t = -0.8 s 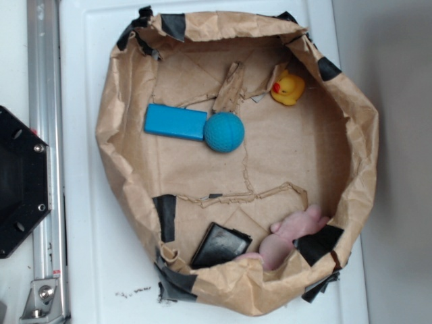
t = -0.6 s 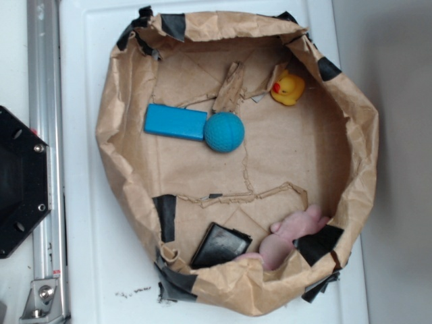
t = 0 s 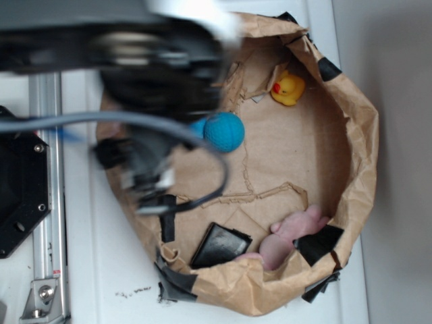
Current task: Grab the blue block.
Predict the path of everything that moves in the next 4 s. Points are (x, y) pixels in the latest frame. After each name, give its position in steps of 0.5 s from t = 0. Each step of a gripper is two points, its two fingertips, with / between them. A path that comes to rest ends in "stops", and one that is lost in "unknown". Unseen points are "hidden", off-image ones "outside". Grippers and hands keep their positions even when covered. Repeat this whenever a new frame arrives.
blue rectangular block: (175, 122) hidden (180, 142) (185, 136) (187, 134) (187, 134) (189, 137) hidden hidden
blue dimpled ball: (224, 132) (229, 139) (230, 142) (234, 141) stops
robot's right gripper: (130, 98)/(131, 185) (225, 102)/(220, 163) (169, 108)/(151, 166) (176, 99)/(161, 152) (177, 106)/(167, 154) (180, 119)/(167, 174) (197, 122)/(182, 177) (208, 124)/(197, 170) (201, 114)/(193, 155)

